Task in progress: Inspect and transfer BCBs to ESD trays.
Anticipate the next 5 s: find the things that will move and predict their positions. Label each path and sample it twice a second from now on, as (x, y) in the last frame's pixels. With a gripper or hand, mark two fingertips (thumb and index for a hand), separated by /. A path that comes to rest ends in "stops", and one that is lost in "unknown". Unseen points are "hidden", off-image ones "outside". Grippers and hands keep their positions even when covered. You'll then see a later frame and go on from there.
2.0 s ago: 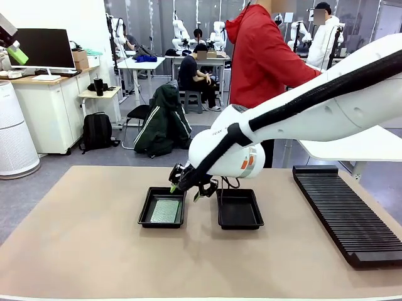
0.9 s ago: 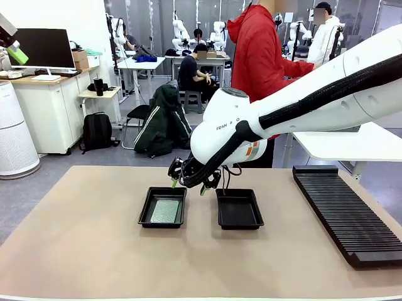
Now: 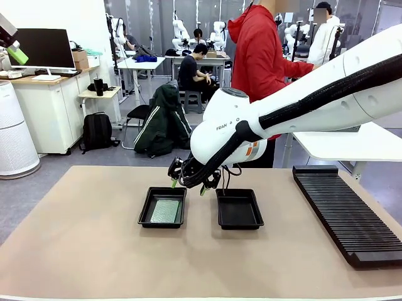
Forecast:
hand on the left: (327, 68)/(331, 72) outside outside outside outside outside outside outside (327, 90)/(330, 92) outside outside
robot's left gripper: (23, 62)/outside (24, 62)/outside (77, 86)/(46, 92) (124, 123)/(92, 124) (147, 158)/(115, 160) (152, 180)/(122, 180) (155, 193)/(127, 192) (156, 198)/(129, 197) (156, 205)/(131, 205) stops
robot's right gripper: (200, 193)/(174, 185) (200, 193)/(174, 185) (205, 191)/(181, 180) (220, 183)/(197, 168) (229, 182)/(206, 167) stops

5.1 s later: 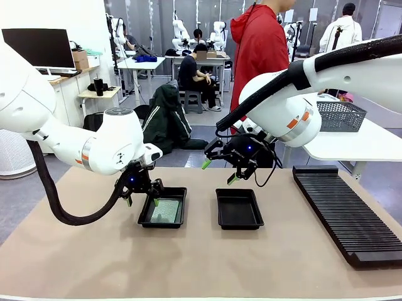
black plastic tray: (163, 207) (163, 207) (161, 207) (161, 207) (161, 207) (160, 205) (147, 194) (116, 186) (88, 189) (73, 196) (71, 201)
green circuit board: (165, 211) (165, 211) (163, 211) (163, 211) (163, 211) (162, 209) (152, 199) (121, 191) (93, 195) (78, 202) (77, 207)
robot's left gripper: (156, 206)/(133, 206) (148, 208)/(138, 207) (148, 208)/(145, 208) (147, 208)/(146, 208) (147, 208)/(146, 208) (147, 207)/(146, 207) (135, 192)/(134, 192) (100, 187)/(99, 187) (68, 188)/(67, 188) (59, 196)/(58, 196) (54, 204)/(53, 204)

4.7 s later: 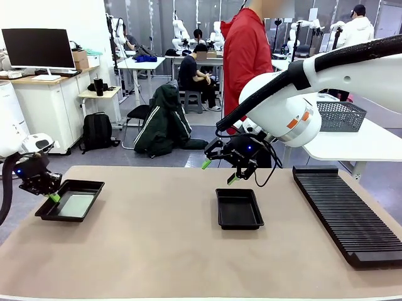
hand on the left: outside outside outside (334, 114)/(336, 119) (343, 106)/(342, 112) (348, 102)/(345, 108) outside outside outside outside outside
robot's left gripper: (56, 200)/(56, 200) (55, 205)/(54, 205) (58, 207)/(57, 207) (58, 207)/(57, 207) (67, 204)/(46, 207) (67, 201)/(43, 204) (63, 189)/(37, 192) (53, 170)/(26, 172) (50, 157)/(21, 158) stops

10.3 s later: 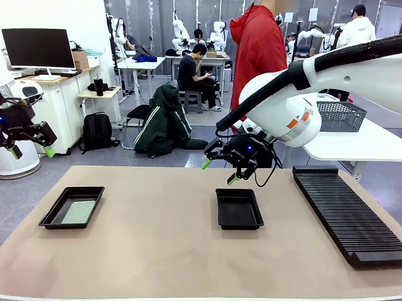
green circuit board: hidden hidden hidden (312, 100) (333, 139) (337, 186) (337, 191) stops
hand on the left: outside outside outside (240, 130)/(237, 139) (225, 139)/(222, 146) (222, 139)/(219, 146) (220, 143)/(218, 149) (214, 153)/(211, 159) (214, 161)/(212, 166) (223, 165)/(219, 168) (253, 152)/(250, 156)
hand on the right: outside outside outside (319, 93)/(325, 95) (336, 132)/(344, 131) (340, 180)/(347, 178) (341, 186)/(347, 184) outside outside outside outside
robot's right gripper: (227, 182)/(204, 168) (227, 182)/(204, 168) (227, 182)/(204, 168) (227, 182)/(204, 168) (227, 182)/(204, 168) (227, 182)/(204, 168) (227, 182)/(204, 168) (227, 182)/(204, 168) (229, 183)/(205, 168) (268, 173)/(244, 161) (321, 146)/(296, 141)

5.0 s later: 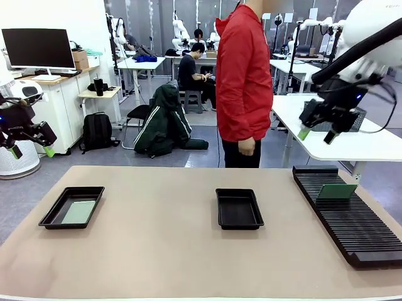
hand on the left: (253, 152)/(250, 156) (265, 151)/(261, 154) (272, 151)/(268, 153) (272, 152)/(269, 154) (273, 154)/(269, 156) (276, 152)/(272, 155) (278, 150)/(274, 153) (278, 149)/(274, 152) (277, 147)/(273, 151) (274, 146)/(270, 149) (273, 145)/(269, 149)
robot's right gripper: (321, 146)/(296, 141) (351, 118)/(337, 121) (377, 102)/(382, 109) (388, 98)/outside (390, 97)/outside (389, 97)/outside (380, 107)/(401, 118) (370, 128)/(389, 143) (362, 147)/(378, 164) (352, 160)/(366, 178) (343, 170)/(355, 188)

